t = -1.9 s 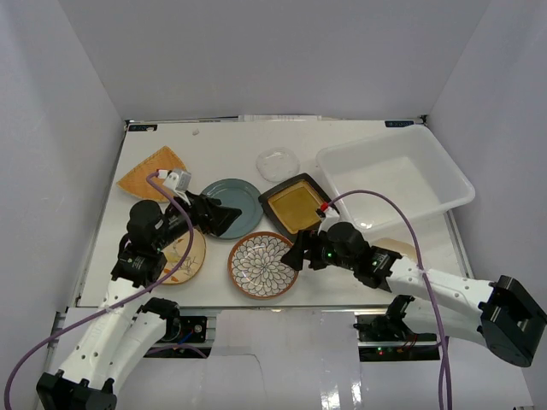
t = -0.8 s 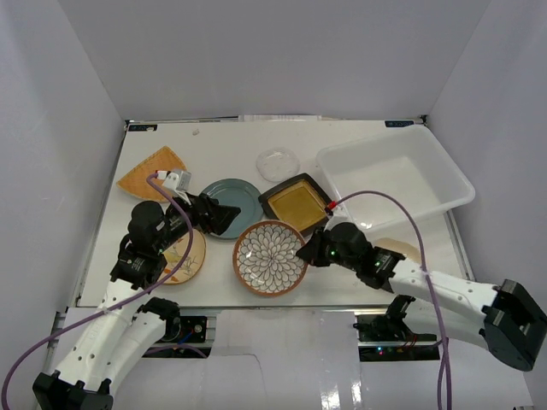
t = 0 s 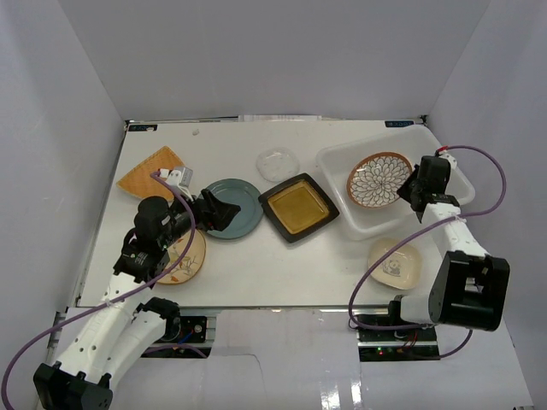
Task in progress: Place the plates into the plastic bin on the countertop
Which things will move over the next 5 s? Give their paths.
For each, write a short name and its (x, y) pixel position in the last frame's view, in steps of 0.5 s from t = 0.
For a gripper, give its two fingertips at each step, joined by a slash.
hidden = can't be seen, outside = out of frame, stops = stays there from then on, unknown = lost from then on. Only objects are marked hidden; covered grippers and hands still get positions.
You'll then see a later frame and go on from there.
flower-patterned plate with brown rim: (380, 179) (378, 188) (379, 190) (379, 190) (379, 190) (379, 190) (379, 190) (373, 187) (369, 191) stops
beige bird-painted plate: (175, 255) (175, 255) (175, 255) (175, 255) (184, 260) (267, 182) (362, 170) (378, 182) (371, 188) (369, 190) (374, 192)
robot's left gripper: (218, 203)/(239, 206) (219, 203)/(240, 207) (191, 193)/(216, 191) (176, 191)/(202, 187) (176, 191)/(202, 187) (171, 188)/(196, 183) (202, 225)/(221, 212) (204, 239)/(220, 223) (203, 226)/(210, 216) (204, 216)/(204, 216) (199, 220)/(199, 220)
robot's right gripper: (402, 188)/(403, 189) (391, 174)/(413, 188) (271, 231)/(287, 230) (202, 253)/(214, 254) (202, 254)/(202, 254) (265, 199)/(266, 199) (409, 170)/(409, 171) (390, 180)/(400, 194) (385, 180)/(398, 196) (369, 189)/(384, 201) (387, 184)/(405, 201)

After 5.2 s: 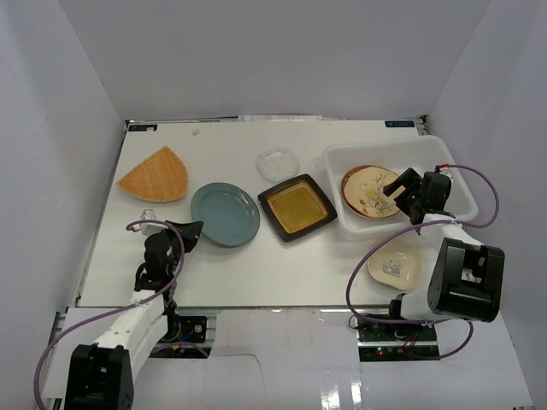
round teal plate: (225, 214) (232, 217) (244, 210) (256, 204) (292, 191) (379, 175) (379, 191) stops
square black and amber plate: (297, 208) (297, 208) (297, 208) (297, 208) (297, 208) (297, 208) (297, 207) (294, 209) (275, 216) (272, 215) (319, 187)
robot's left gripper: (201, 222)/(201, 222) (207, 218)/(207, 218) (210, 206)/(210, 206) (222, 200)/(222, 200) (227, 206)/(234, 198) (254, 230)/(267, 221) (269, 216)/(280, 210) (269, 212)/(269, 212) (245, 225)/(245, 225) (247, 218)/(247, 218) (235, 191)/(251, 187)
robot's right gripper: (385, 188)/(403, 204) (399, 170)/(423, 185) (300, 183)/(316, 179) (283, 192)/(288, 190) (328, 165)/(328, 165) (402, 186)/(403, 187) (398, 182)/(413, 200) (410, 186)/(432, 202) (317, 186)/(336, 182) (289, 209)/(303, 202) (316, 185)/(317, 185)

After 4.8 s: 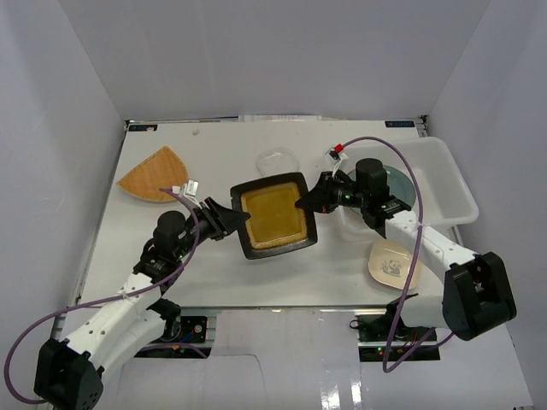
square black and amber plate: (273, 215) (366, 159) (377, 182) (382, 194) stops
fan-shaped orange wicker plate: (156, 177) (156, 177) (156, 177) (156, 177) (160, 176) (169, 172) (235, 185) (316, 172) (370, 170) (380, 186) (379, 184)
robot's left gripper: (243, 216)/(250, 214) (224, 186)/(244, 177) (183, 196)/(199, 177) (146, 218)/(154, 194) (152, 198)/(154, 194) (160, 193)/(160, 193) (227, 193)/(228, 192) (250, 195)/(258, 190) (254, 181)/(269, 172) (259, 169)/(267, 165) (261, 174)/(261, 174)
robot's right gripper: (296, 203)/(297, 202) (381, 164)/(382, 165) (402, 194)/(403, 196) (403, 180)/(423, 196) (410, 172)/(433, 188) (377, 161)/(400, 169) (292, 183)/(309, 178) (305, 172)/(306, 172) (410, 172)/(412, 173) (410, 175)/(431, 192) (363, 212)/(385, 220)

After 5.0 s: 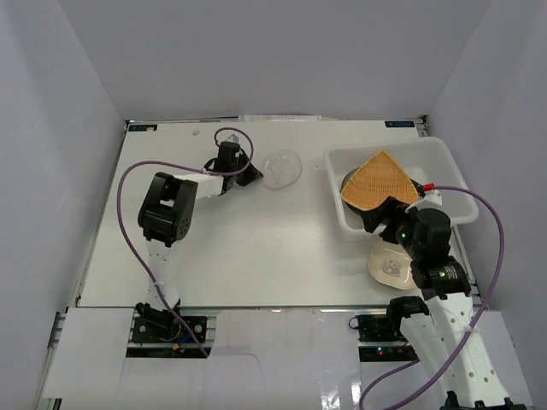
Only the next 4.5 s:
clear glass plate: (281, 168) (283, 184) (276, 184) (250, 158) (258, 155) (303, 168) (355, 174) (375, 179) stops
small cream panda plate: (395, 263) (394, 263) (374, 269) (328, 246) (356, 196) (380, 178) stops
robot's left gripper: (261, 174)/(261, 174) (259, 189)/(259, 189) (248, 185)/(248, 185) (225, 162)/(225, 162) (221, 158)/(221, 158) (270, 170)/(270, 170) (340, 164)/(340, 164) (353, 163)/(368, 161) (330, 141)/(354, 146) (232, 195)/(256, 205)
robot's right gripper: (363, 213)/(385, 220) (362, 244)/(384, 255) (356, 263)/(358, 264) (276, 276)/(276, 276) (341, 177)/(341, 177) (353, 184)/(382, 186) (414, 156)/(414, 156) (390, 165)/(394, 166) (383, 156)/(405, 158) (363, 191)/(383, 189)

